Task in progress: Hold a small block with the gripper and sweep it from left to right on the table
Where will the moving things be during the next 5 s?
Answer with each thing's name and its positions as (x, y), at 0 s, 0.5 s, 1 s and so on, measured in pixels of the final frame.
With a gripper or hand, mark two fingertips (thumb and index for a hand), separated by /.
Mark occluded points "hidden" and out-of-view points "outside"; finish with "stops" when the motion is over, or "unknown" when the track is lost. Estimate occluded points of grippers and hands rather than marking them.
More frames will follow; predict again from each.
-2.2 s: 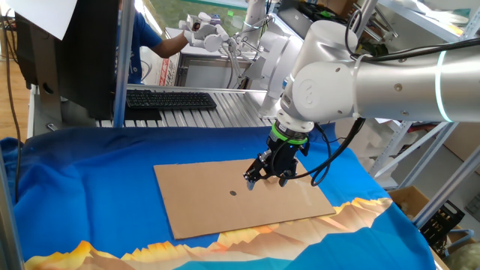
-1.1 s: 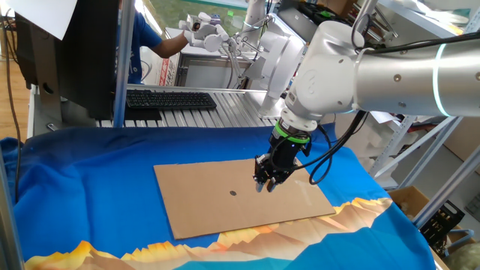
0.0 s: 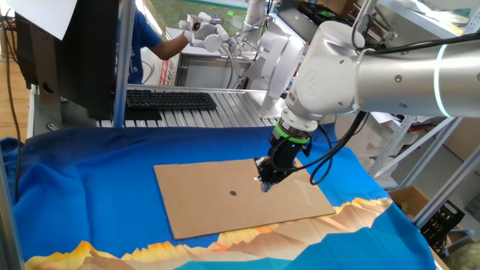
gripper: (263, 191)/(265, 191) (263, 191)/(265, 191) (260, 187)/(263, 187) (255, 179)/(258, 180) (252, 175)/(255, 176) stops
human hand: (191, 30)/(197, 25) (191, 30)/(197, 25) (190, 28)/(196, 24) (186, 25)/(193, 21) (183, 22)/(190, 18) (180, 21)/(187, 16) (185, 20)/(192, 16) (186, 21)/(193, 16) (181, 20)/(187, 15) (171, 19)/(178, 14) (170, 20)/(177, 14)

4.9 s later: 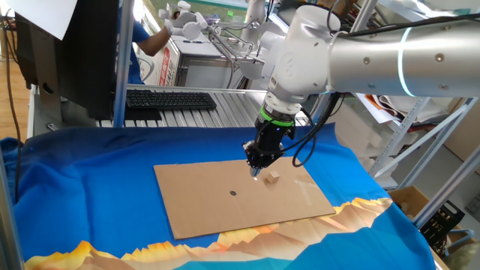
gripper: (252, 175)/(255, 176) (252, 174)/(256, 174) (257, 173)/(264, 171) (267, 169)/(274, 168) (274, 169)/(281, 167) (277, 168)/(284, 166) (277, 167)/(285, 166) (277, 167)/(285, 166) (277, 167)/(286, 167) (277, 167)/(285, 167) (286, 166)/(293, 164)
human hand: (170, 19)/(176, 14) (171, 20)/(178, 15) (179, 22)/(185, 16) (185, 21)/(191, 17) (189, 22)/(196, 17) (191, 22)/(198, 16) (190, 21)/(197, 16) (178, 21)/(185, 16) (169, 22)/(176, 17) (169, 23)/(176, 19) (177, 24)/(183, 20)

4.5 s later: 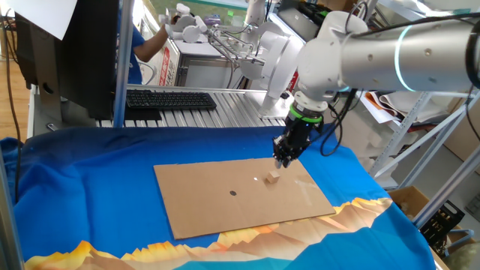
gripper: (277, 167)/(285, 167) (286, 166)/(293, 164) (294, 164)/(301, 162) (299, 163)/(305, 161) (299, 163)/(305, 162) (300, 164)/(305, 162) (300, 164)/(304, 163) (301, 164)/(304, 164) (301, 162)/(303, 162) (299, 160)/(302, 160) (297, 153)/(299, 153)
human hand: (169, 23)/(176, 19) (177, 24)/(183, 20) (184, 26)/(191, 21) (188, 26)/(195, 21) (187, 24)/(193, 20) (188, 27)/(194, 23) (191, 36)/(198, 31) (192, 39)/(199, 35) (191, 38)/(198, 34) (191, 36)/(197, 32) (189, 33)/(196, 28)

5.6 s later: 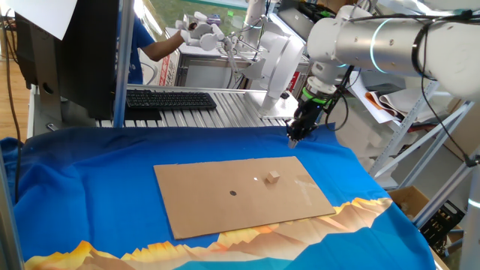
gripper: (291, 147)/(293, 147) (286, 143)/(289, 143) (281, 140)/(285, 140) (276, 146)/(282, 146) (275, 149)/(281, 148) (273, 153)/(279, 152) stops
human hand: (186, 30)/(193, 25) (183, 29)/(189, 24) (180, 28)/(186, 23) (178, 31)/(185, 27) (178, 34)/(185, 29) (177, 37)/(184, 33) (177, 36)/(184, 32) (179, 32)/(185, 27) (188, 17)/(195, 12) (191, 15)/(198, 10) (191, 11)/(198, 7)

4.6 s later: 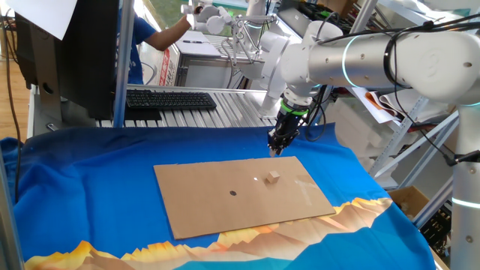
gripper: (271, 156)/(278, 154) (271, 157)/(278, 155) (270, 160)/(277, 158) (270, 164)/(276, 161) (268, 166)/(278, 163) (267, 168)/(281, 163) (266, 170)/(281, 166) (267, 172)/(279, 168) stops
human hand: (192, 14)/(199, 10) (191, 12)/(198, 7) (191, 15)/(198, 10) (191, 18)/(197, 13) (191, 20)/(198, 15) (192, 22)/(199, 17) (192, 23)/(198, 19) (192, 25)/(199, 21) stops

